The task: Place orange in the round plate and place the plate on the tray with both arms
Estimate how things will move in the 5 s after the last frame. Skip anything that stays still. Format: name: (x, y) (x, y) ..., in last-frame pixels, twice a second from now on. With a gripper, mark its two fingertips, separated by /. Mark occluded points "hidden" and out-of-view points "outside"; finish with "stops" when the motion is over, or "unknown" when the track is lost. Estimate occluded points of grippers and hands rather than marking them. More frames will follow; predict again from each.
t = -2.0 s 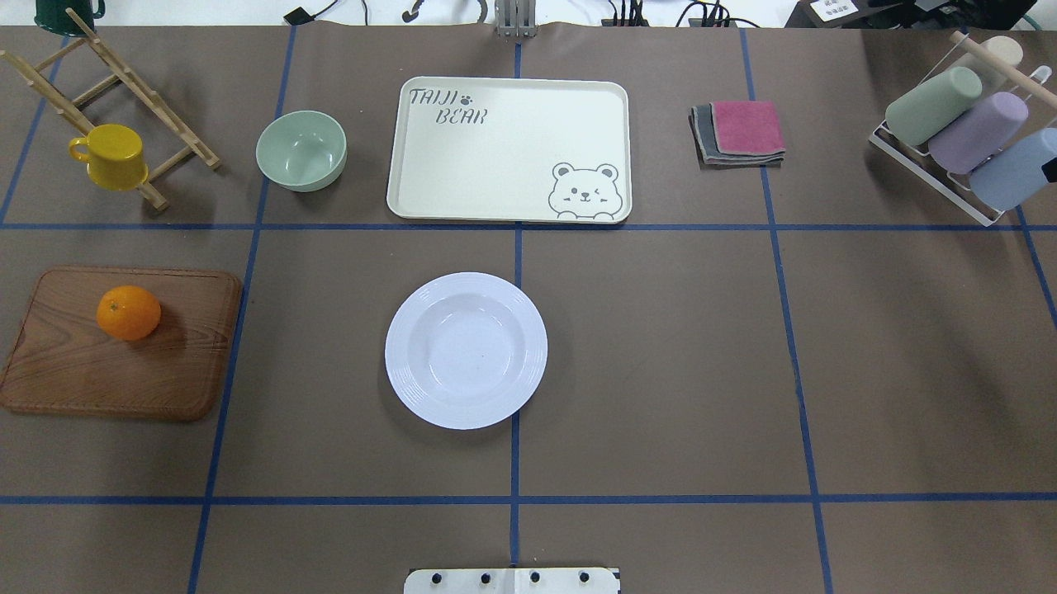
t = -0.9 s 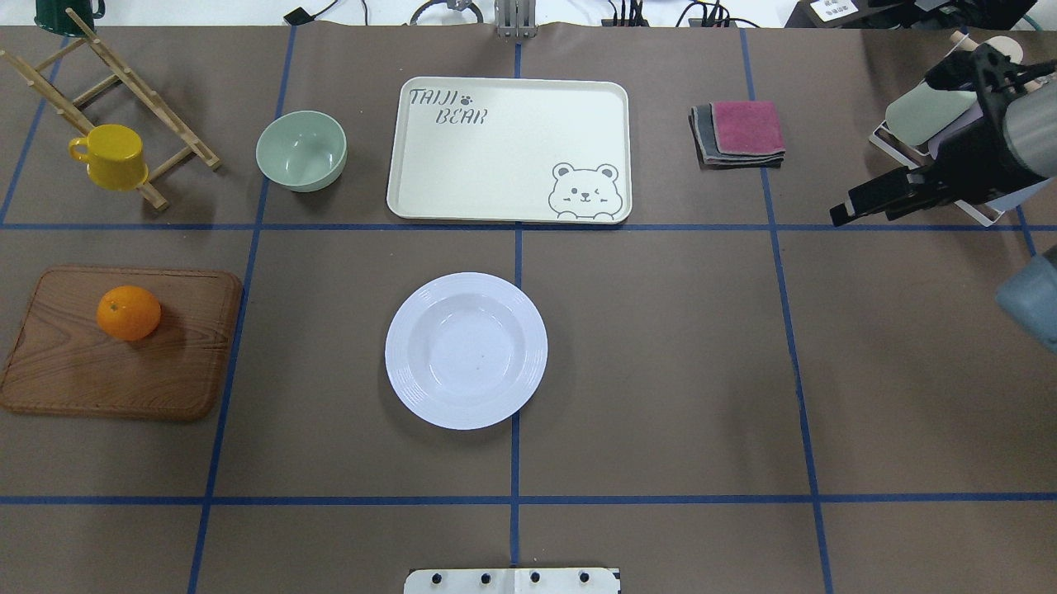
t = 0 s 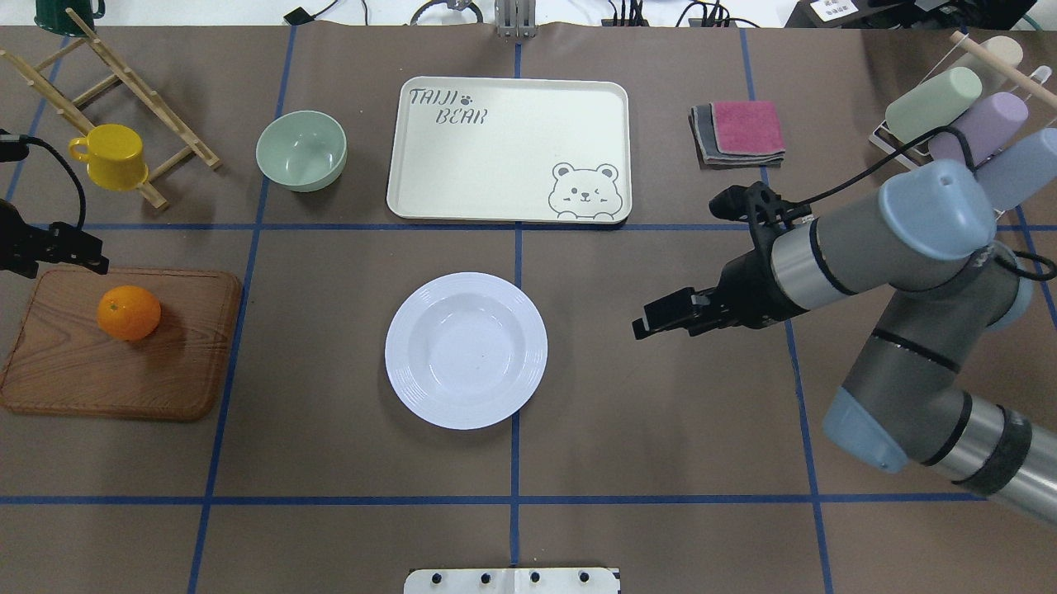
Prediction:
orange: (129, 314) (129, 314) (129, 314) (132, 314) (136, 313) (142, 311) (206, 276) (313, 274) (403, 317) (443, 345) (447, 348)
robot's left gripper: (35, 270)/(101, 267) (73, 288)/(138, 285) (86, 296)/(150, 293) (108, 299)/(169, 294) (113, 303)/(166, 299) (124, 300)/(170, 296) (185, 261)/(232, 255) (298, 266)/(345, 253) (384, 308)/(432, 295) (417, 335)/(465, 324) (423, 337)/(469, 326)
robot's right gripper: (636, 332)/(685, 330) (567, 383)/(616, 384) (557, 392)/(606, 394) (555, 391)/(604, 393) (555, 392)/(604, 393) (550, 382)/(598, 385) (531, 344)/(574, 356) (528, 285)/(570, 307) (520, 275)/(562, 300) (511, 300)/(553, 322) (504, 318)/(546, 339)

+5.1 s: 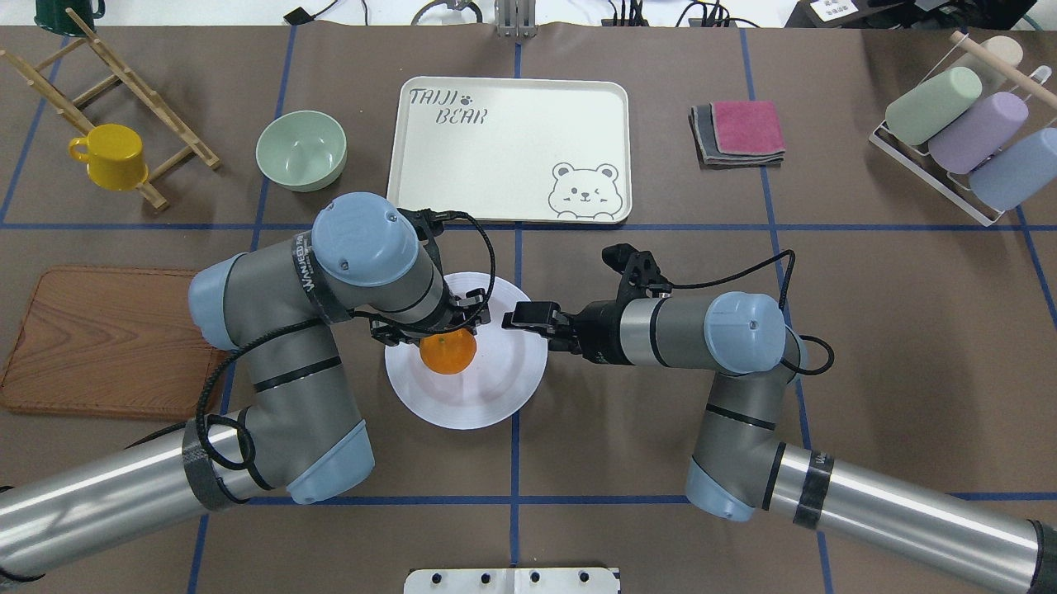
orange: (448, 348) (455, 341) (432, 345) (416, 343) (411, 338) (409, 280) (421, 201) (452, 156) (475, 140) (483, 135) (492, 136)
round white plate: (466, 350) (461, 350) (451, 350) (439, 349) (432, 343) (430, 287) (442, 211) (469, 167) (489, 150) (497, 147) (501, 152)
robot's left gripper: (422, 337)/(468, 327) (413, 329)/(472, 316) (384, 306)/(445, 294) (363, 292)/(424, 280) (348, 285)/(409, 272) (331, 273)/(391, 261) (232, 228)/(293, 223) (132, 192)/(193, 198) (103, 189)/(164, 198) (97, 190)/(157, 199) (87, 190)/(146, 199)
robot's right gripper: (502, 321)/(544, 342) (496, 332)/(535, 351) (495, 344)/(523, 357) (498, 349)/(505, 352) (490, 344)/(492, 345) (485, 307)/(487, 309) (500, 222)/(501, 224) (506, 187)/(507, 189) (527, 173)/(528, 175) (526, 144)/(546, 172) (579, 170)/(637, 192)

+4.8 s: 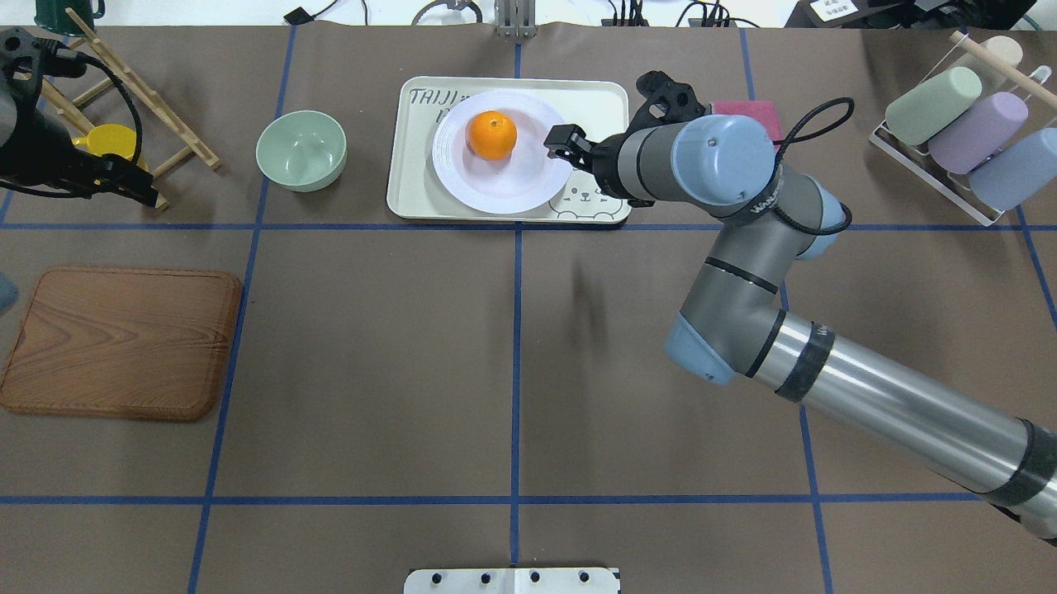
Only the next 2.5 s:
robot's left gripper: (91, 190)/(151, 199) (50, 185)/(110, 199) outside outside outside outside
robot's right gripper: (551, 151)/(597, 185) (635, 177)/(702, 184) (793, 111)/(861, 107) (973, 123)/(1041, 115) outside outside

